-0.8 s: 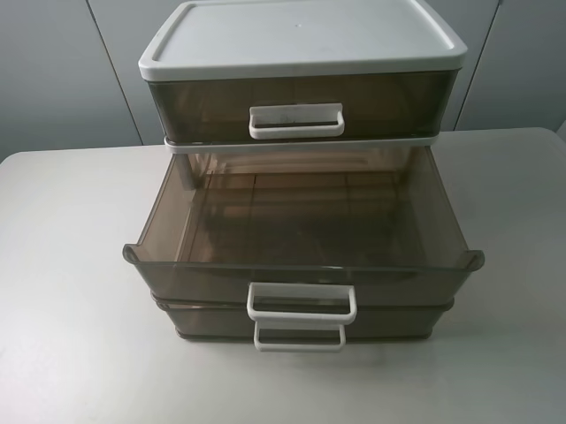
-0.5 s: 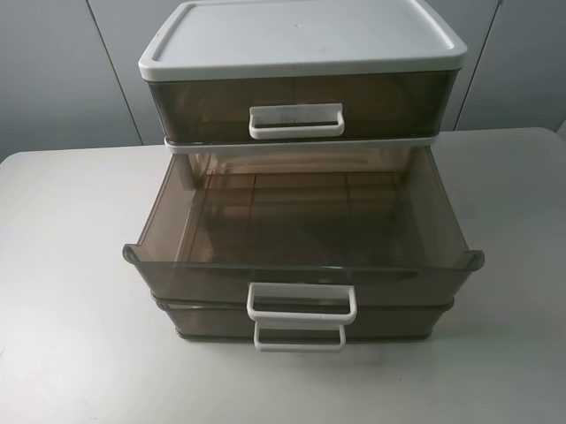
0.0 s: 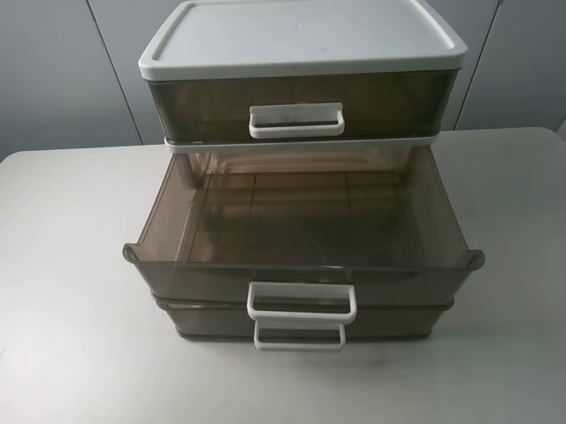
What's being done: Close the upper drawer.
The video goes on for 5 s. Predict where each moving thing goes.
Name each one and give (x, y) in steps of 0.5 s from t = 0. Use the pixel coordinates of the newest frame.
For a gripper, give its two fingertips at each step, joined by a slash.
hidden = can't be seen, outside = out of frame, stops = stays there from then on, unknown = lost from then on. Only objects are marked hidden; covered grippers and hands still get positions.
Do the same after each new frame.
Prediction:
translucent brown drawer with white handle: (303, 228) (303, 228) (303, 228) (303, 228) (303, 228) (301, 226) (293, 217) (298, 198) (301, 185) (301, 181) (301, 176)
black robot gripper: outside outside (363, 244)/(388, 264) (307, 415)/(341, 422) (270, 422)/(296, 422) (252, 422)/(273, 422) (263, 422)/(282, 422) (303, 352)/(319, 354) (319, 309)/(333, 313) (304, 306)/(318, 310) (290, 303)/(304, 307)

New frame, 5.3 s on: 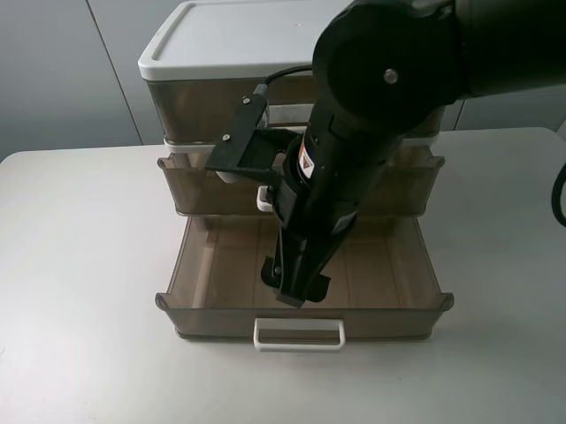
black robot gripper: (282, 301)/(296, 306) (274, 302)/(289, 306) (267, 302)/(281, 306) (261, 295)/(274, 299) (259, 288)/(271, 292) (260, 285)/(273, 290) (314, 249)/(329, 258) (447, 163)/(461, 180) outside outside outside

